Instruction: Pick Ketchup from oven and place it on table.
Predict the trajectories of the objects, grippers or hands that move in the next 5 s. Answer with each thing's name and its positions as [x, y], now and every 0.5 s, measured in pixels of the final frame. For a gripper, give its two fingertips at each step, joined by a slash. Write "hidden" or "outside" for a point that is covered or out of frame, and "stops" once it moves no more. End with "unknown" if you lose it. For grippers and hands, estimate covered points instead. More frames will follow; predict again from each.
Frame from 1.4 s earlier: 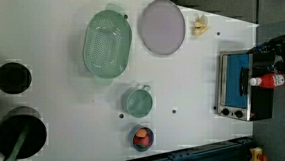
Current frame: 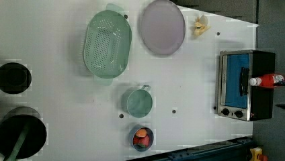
red ketchup bottle: [270, 81] [270, 81] [270, 81] [269, 81] [270, 80] [274, 76] [272, 70] [268, 65] [248, 67] [208, 77] [193, 87]
black robot gripper: outside [281, 79]/[279, 99] [281, 75]/[280, 93] [273, 73]/[273, 90] [274, 73]/[273, 89] [277, 69]/[275, 85] [271, 61]/[275, 77] [265, 53]/[275, 69] [242, 55]/[255, 70] [201, 68]/[214, 81] [189, 79]/[199, 91]

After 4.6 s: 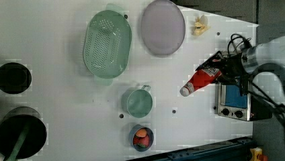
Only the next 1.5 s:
red ketchup bottle: [203, 79] [192, 88] [183, 89] [183, 87]
black robot gripper: [196, 70]/[209, 83] [188, 80]/[197, 92] [181, 79]/[191, 94] [198, 63]/[208, 81]

